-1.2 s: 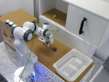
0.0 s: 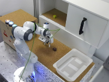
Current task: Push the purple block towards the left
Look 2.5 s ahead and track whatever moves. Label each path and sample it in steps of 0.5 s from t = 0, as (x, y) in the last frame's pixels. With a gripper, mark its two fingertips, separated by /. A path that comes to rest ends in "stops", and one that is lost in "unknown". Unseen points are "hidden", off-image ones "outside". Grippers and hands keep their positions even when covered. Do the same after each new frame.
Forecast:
gripper: (50, 44)/(46, 42) (51, 43)/(47, 40) (57, 44)/(52, 41) (61, 47)/(58, 46) (59, 49)/(59, 49) (57, 48)/(57, 48)

